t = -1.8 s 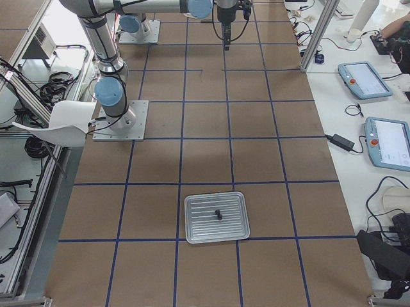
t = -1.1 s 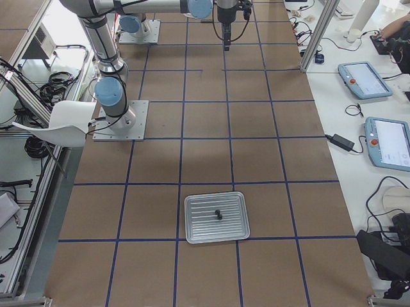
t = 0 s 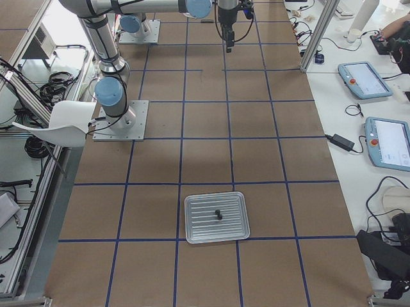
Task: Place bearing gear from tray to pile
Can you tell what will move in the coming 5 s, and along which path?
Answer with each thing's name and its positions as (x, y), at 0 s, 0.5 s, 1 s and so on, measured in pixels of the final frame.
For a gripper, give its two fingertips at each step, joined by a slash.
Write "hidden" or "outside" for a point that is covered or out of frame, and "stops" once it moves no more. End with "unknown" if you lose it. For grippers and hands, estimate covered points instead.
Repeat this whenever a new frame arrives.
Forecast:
small black bearing gear: (217, 212) (217, 212) (217, 212) (217, 212) (217, 212) (217, 212) (218, 208) (220, 204) (227, 184) (232, 133) (237, 83)
robot's right gripper: (225, 40)/(229, 52) (230, 70)/(238, 84) (230, 134)/(245, 148) (219, 184)/(240, 192) (216, 208)/(235, 210) (214, 211)/(230, 210) (218, 212)/(225, 211) (218, 210)/(224, 210) (230, 173)/(235, 174) (244, 112)/(249, 114) (239, 77)/(243, 80)

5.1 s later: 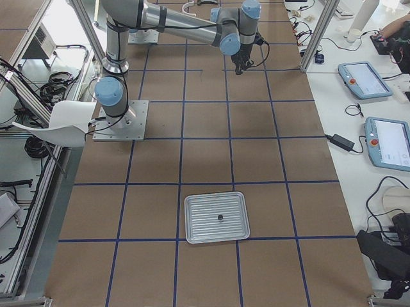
small black bearing gear: (238, 73) (228, 65) hidden hidden hidden (222, 67) (222, 67) (222, 67) (223, 65) (224, 56) (226, 47)
robot's left gripper: outside outside outside outside outside/(223, 7) (226, 32)/(226, 40) (224, 52)/(225, 61) (223, 58)/(224, 67) (223, 61)/(223, 70) (223, 64)/(224, 69) (226, 56)/(226, 59)
robot's right gripper: (237, 73)/(240, 75) (226, 61)/(228, 63) (223, 63)/(226, 66) (236, 67)/(245, 76) (244, 111)/(254, 124) (222, 168)/(234, 185) (207, 197)/(221, 213) (208, 208)/(223, 221) (213, 212)/(226, 224) (216, 216)/(226, 225) (220, 218)/(224, 221)

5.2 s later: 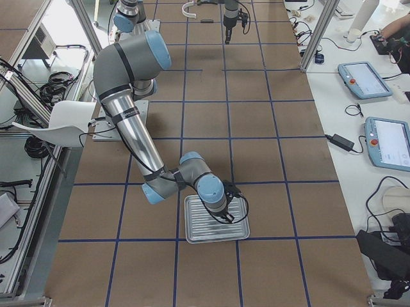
small black bearing gear: hidden hidden hidden hidden (239, 71) (233, 73) (227, 75) stops
robot's left gripper: (227, 43)/(227, 45) (221, 23)/(221, 25) (212, 7)/(212, 9) (201, 9)/(200, 10) (203, 13)/(202, 14) (206, 11)/(205, 15) (218, 4)/(216, 10) (229, 11)/(228, 17) (232, 32)/(232, 38) (229, 59)/(230, 64) (227, 70)/(228, 77)
robot's right gripper: (222, 217)/(224, 218) (228, 194)/(229, 195) (238, 150)/(239, 151) (244, 102)/(245, 103) (234, 70)/(235, 71) (225, 68)/(225, 69) (226, 65)/(230, 71) (240, 53)/(246, 63) (243, 49)/(247, 61) (238, 43)/(242, 56) (237, 43)/(241, 55)

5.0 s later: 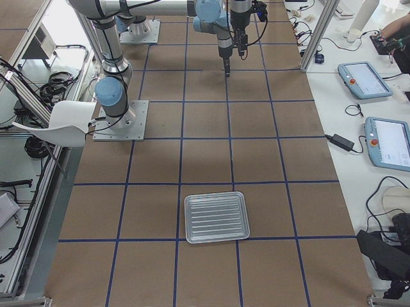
robot's left gripper: (227, 70)/(228, 77) (228, 71)/(229, 77) (228, 72)/(228, 74) (233, 44)/(233, 46) (225, 10)/(224, 12) (208, 1)/(207, 2) (205, 6)/(204, 7) (204, 9)/(204, 10) (204, 11)/(204, 12) (207, 6)/(206, 9) outside

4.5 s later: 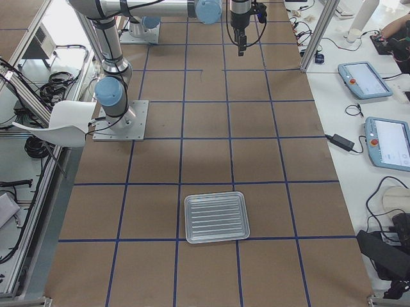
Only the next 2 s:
robot's left gripper: (208, 5)/(207, 9) outside outside outside outside

